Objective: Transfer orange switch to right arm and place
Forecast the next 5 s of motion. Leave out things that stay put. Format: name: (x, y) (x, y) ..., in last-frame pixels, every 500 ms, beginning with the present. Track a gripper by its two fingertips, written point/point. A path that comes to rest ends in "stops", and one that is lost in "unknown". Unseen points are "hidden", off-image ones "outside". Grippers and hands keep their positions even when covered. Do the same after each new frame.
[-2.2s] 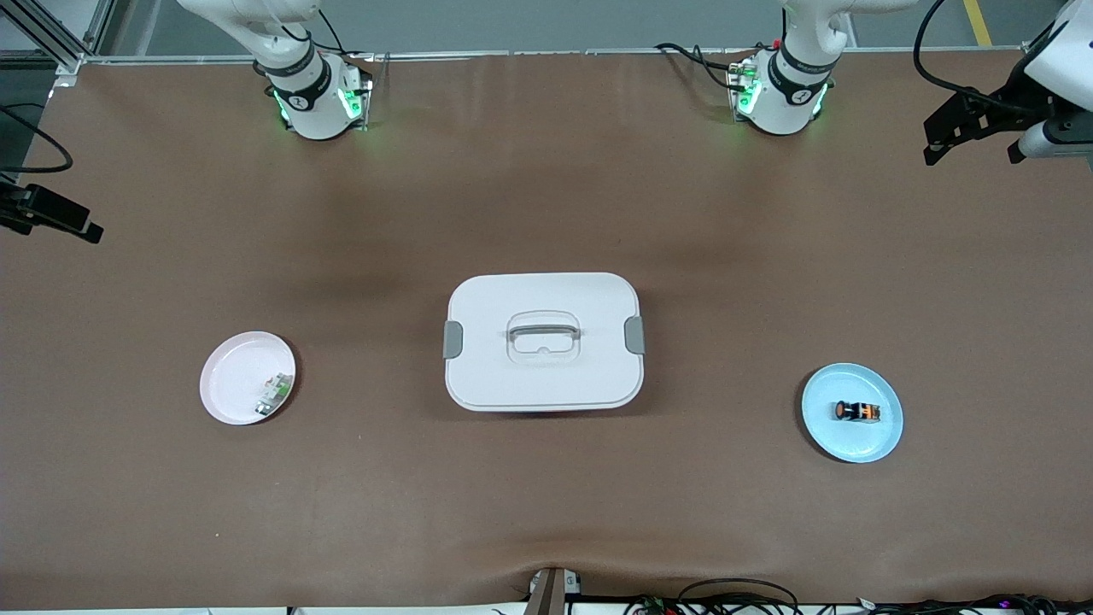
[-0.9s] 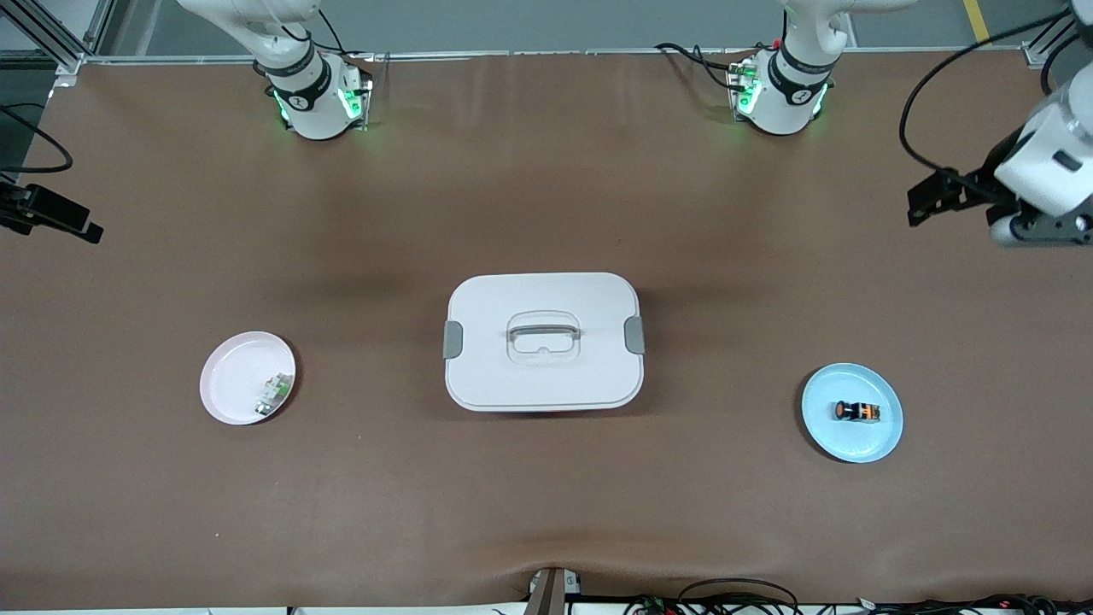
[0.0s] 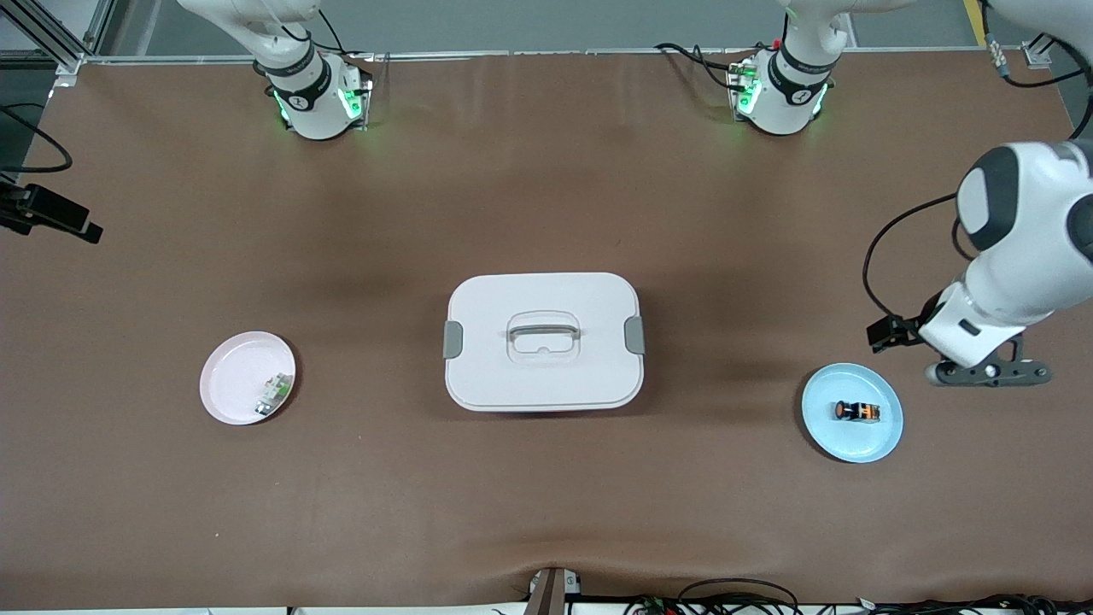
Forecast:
orange and black switch: (857, 412) (857, 412) (857, 412) (857, 412) (857, 412) (857, 412) (857, 412) (855, 413) (850, 421) (839, 416) (829, 414)
robot's left gripper: (877, 347)/(938, 347) (847, 380)/(901, 381) (851, 394)/(902, 394) (846, 400)/(895, 401) (838, 405)/(886, 407) (836, 409)/(883, 411) (834, 408)/(873, 410) (836, 411)/(872, 413) (829, 419)/(866, 422) (821, 413)/(858, 416) (806, 411)/(843, 413)

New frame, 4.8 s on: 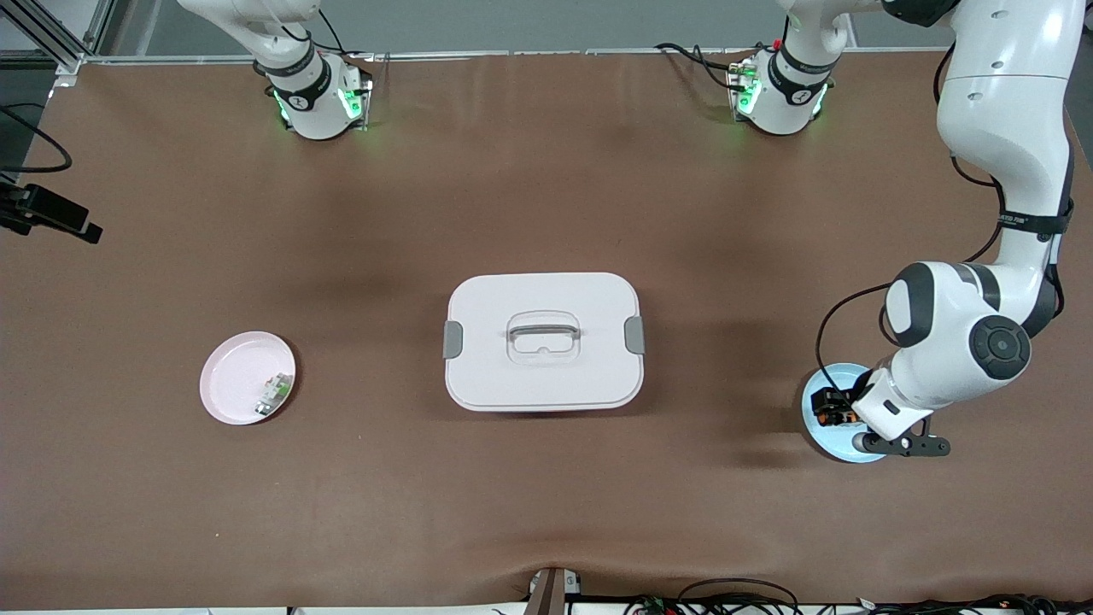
orange and black switch: (837, 415) (819, 412) (803, 407) (777, 401) (727, 381) (642, 335) (588, 289) (551, 254) (535, 231) (526, 220) (518, 215)
robot's left gripper: (817, 412)/(855, 414) (798, 409)/(835, 410) (785, 404)/(823, 404) (759, 400)/(797, 398) (709, 377)/(748, 369) (615, 330)/(651, 313) (552, 276)/(583, 250) (534, 253)/(558, 218) (518, 232)/(536, 192) (512, 225)/(531, 185) (506, 224)/(524, 185)
robot's right gripper: (33, 229)/(97, 236) (72, 240)/(136, 244) (141, 237)/(200, 242) (216, 225)/(268, 237) (279, 222)/(325, 233) (358, 211)/(403, 221) (409, 196)/(449, 196) (417, 195)/(455, 190) (452, 192)/(487, 186) (471, 187)/(506, 188) (489, 184)/(526, 186)

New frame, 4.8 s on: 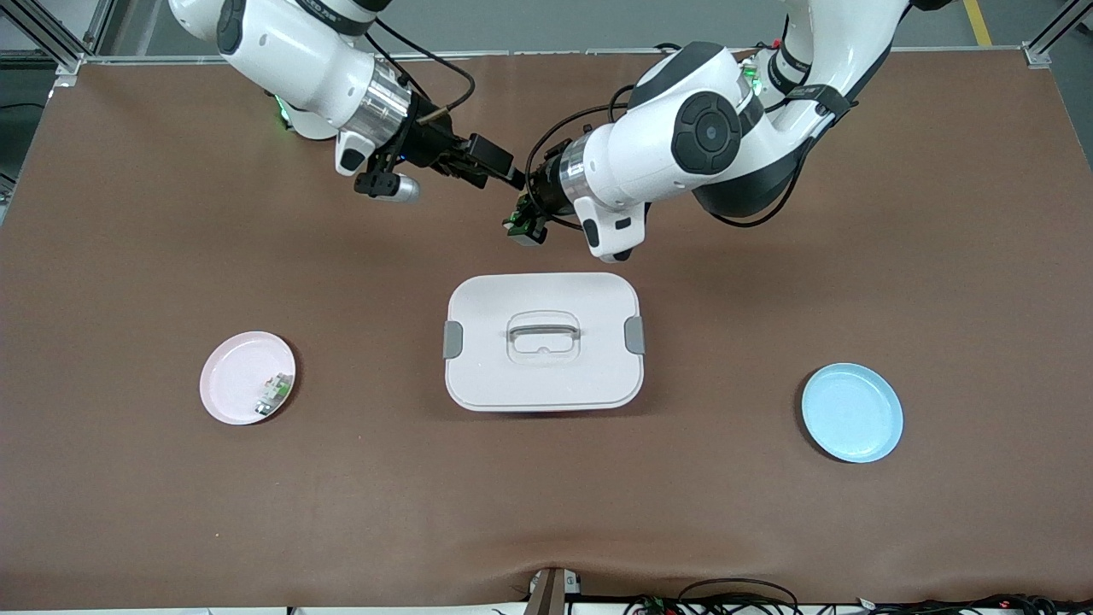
orange and black switch: (521, 215) (512, 214) (509, 212) (507, 210) (508, 212) (509, 214) (511, 214) (495, 217) (418, 225) (297, 264) (230, 294)
robot's left gripper: (508, 223)/(526, 183) (496, 226)/(515, 186) (492, 226)/(510, 187) (489, 228)/(507, 189) (490, 230)/(508, 191) (492, 232)/(509, 193) (488, 236)/(512, 184) (491, 238)/(514, 186) (500, 248)/(523, 196) (553, 293)/(570, 237) (629, 289)/(647, 234)
robot's right gripper: (487, 183)/(523, 184) (494, 186)/(531, 189) (495, 190)/(532, 193) (506, 195)/(531, 197) (508, 202)/(531, 204) (513, 204)/(530, 206) (517, 203)/(533, 205) (510, 203)/(528, 201) (409, 211)/(431, 204) (277, 259)/(300, 245) (205, 301)/(225, 282)

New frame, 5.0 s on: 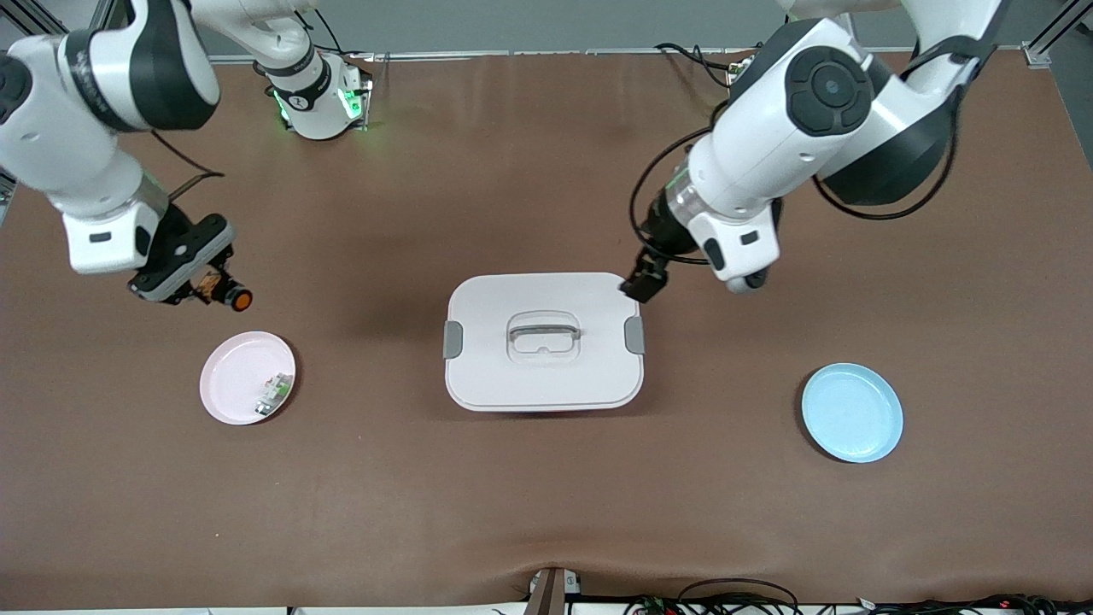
orange and black switch: (231, 294) (219, 317) (214, 338) (223, 348) (231, 356) (238, 359) stops
robot's left gripper: (626, 288)/(644, 233) (699, 307)/(733, 259) (824, 327)/(874, 294) (898, 303)/(965, 280) (926, 277)/(1002, 263) (940, 250)/(1016, 246) (930, 217)/(1005, 213) (940, 213)/(1017, 208) (943, 210)/(1020, 206) (953, 205)/(1031, 199) (951, 204)/(1028, 198)
robot's right gripper: (207, 299)/(227, 280) (185, 343)/(200, 322) (192, 348)/(203, 328) (203, 357)/(213, 337) (212, 363)/(222, 344) (220, 369)/(229, 350) (228, 366)/(236, 347) (229, 366)/(237, 347) (220, 377)/(237, 338) (225, 367)/(244, 325) (227, 351)/(251, 312)

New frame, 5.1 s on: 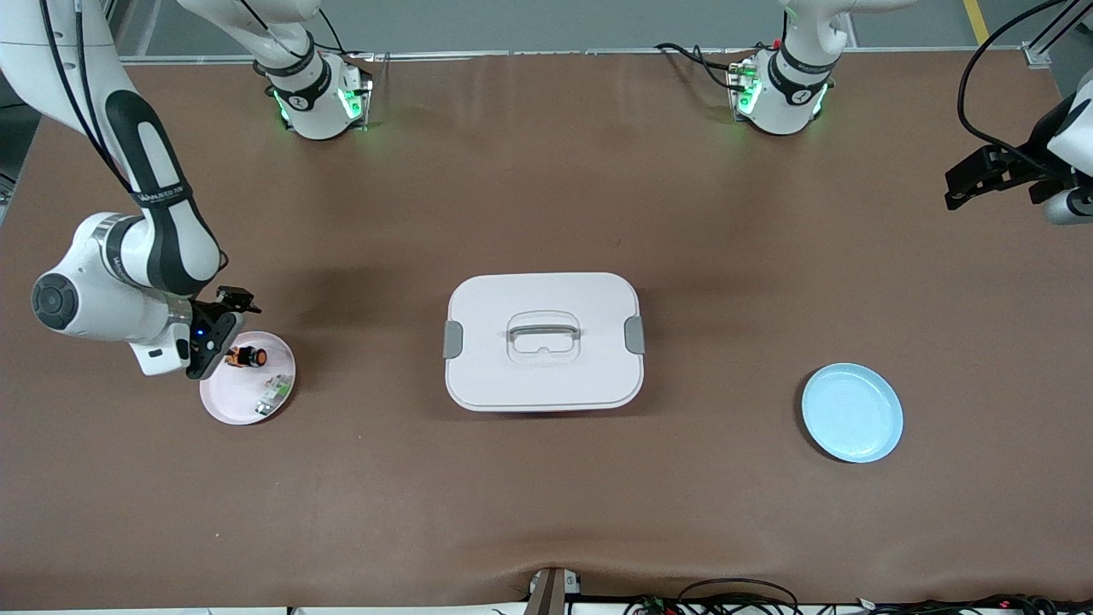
robot's left gripper: (950, 204)/(1027, 198) (946, 204)/(1023, 198) (933, 197)/(1011, 194) (938, 182)/(1014, 183) (947, 182)/(1023, 183) (947, 181)/(1024, 182) (940, 179)/(1017, 181) (942, 178)/(1019, 179) (938, 165)/(1016, 167) stops
robot's right gripper: (229, 349)/(254, 311) (231, 328)/(267, 299) (204, 320)/(247, 296) (173, 310)/(222, 288) (134, 315)/(189, 295) (73, 316)/(131, 303) (52, 317)/(112, 310) (76, 322)/(140, 317) (60, 324)/(126, 320) (37, 301)/(106, 298) (26, 293)/(96, 290)

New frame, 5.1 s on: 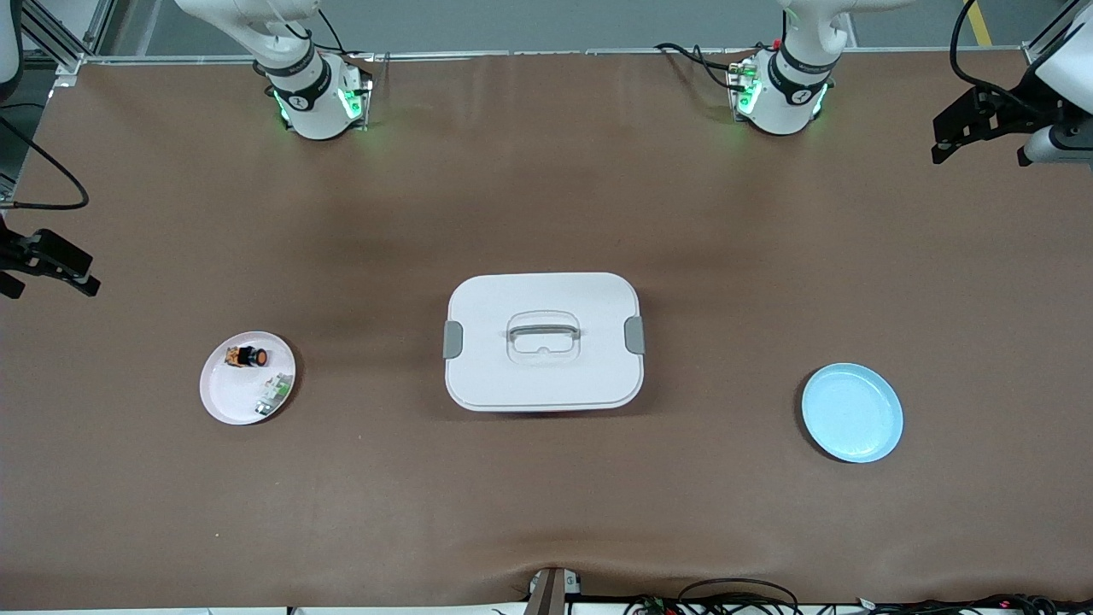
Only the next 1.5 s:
robot's right gripper: (23, 292)/(94, 291) outside/(66, 278) stops

